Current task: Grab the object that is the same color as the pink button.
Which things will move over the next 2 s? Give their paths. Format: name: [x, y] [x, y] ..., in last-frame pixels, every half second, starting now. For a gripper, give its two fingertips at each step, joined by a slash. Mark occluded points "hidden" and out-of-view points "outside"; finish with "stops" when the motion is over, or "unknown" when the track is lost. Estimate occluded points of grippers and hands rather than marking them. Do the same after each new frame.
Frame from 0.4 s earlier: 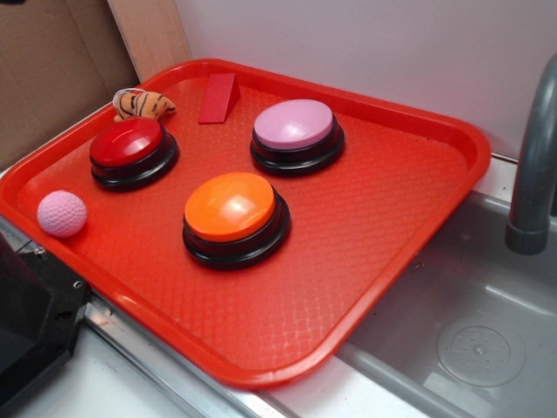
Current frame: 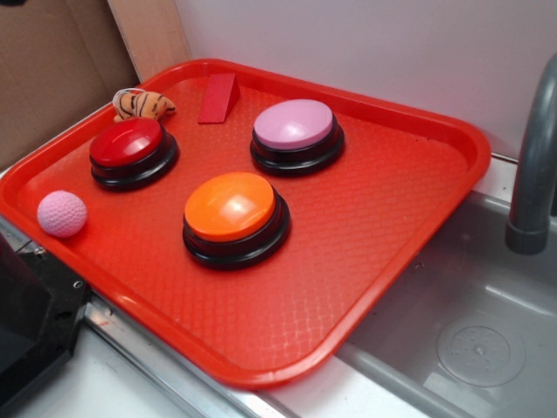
pink dimpled ball: [62, 214] [62, 214] [62, 214] [70, 219] [62, 189]
robot's right gripper: outside outside/[26, 96] [26, 168]/[68, 191] [52, 199]/[93, 225] [61, 176]/[92, 191]

